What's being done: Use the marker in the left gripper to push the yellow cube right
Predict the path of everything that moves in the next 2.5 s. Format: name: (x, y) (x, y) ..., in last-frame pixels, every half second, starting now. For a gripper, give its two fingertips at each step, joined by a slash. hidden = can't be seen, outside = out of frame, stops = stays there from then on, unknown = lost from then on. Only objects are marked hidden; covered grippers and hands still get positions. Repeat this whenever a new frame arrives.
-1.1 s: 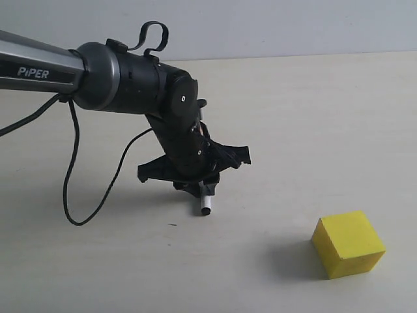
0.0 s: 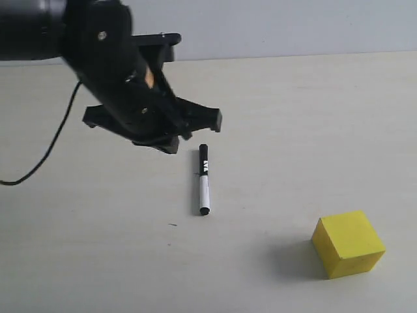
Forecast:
robot's left gripper: (175, 149)/(176, 149) (10, 112)/(10, 112) outside outside outside outside

